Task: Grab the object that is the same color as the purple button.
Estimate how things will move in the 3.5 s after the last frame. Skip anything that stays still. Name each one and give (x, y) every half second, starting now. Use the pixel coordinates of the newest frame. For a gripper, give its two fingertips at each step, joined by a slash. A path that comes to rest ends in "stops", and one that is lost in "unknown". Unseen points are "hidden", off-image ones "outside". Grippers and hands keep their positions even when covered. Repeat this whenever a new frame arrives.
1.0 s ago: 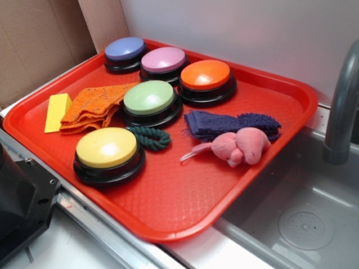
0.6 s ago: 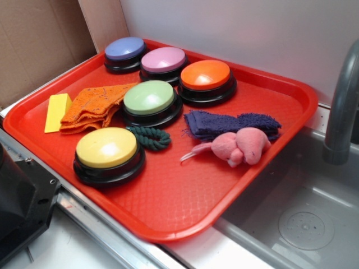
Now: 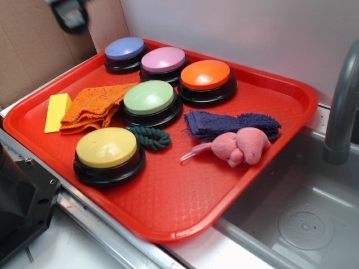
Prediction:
dark purple folded cloth: (231, 127) (231, 127) (232, 126) (238, 127) (241, 129) (218, 100) (176, 54) (143, 17)
pink plush toy: (238, 146) (238, 146) (241, 146) (248, 144) (252, 143) (253, 141) (251, 138) (250, 137)
robot's right gripper: outside/(85, 23) (176, 51)/(163, 82) (229, 103)/(201, 132) (240, 122)/(206, 149) (235, 127)/(209, 147) (223, 123)/(206, 138) (191, 75)/(183, 89) (122, 18)/(127, 30)

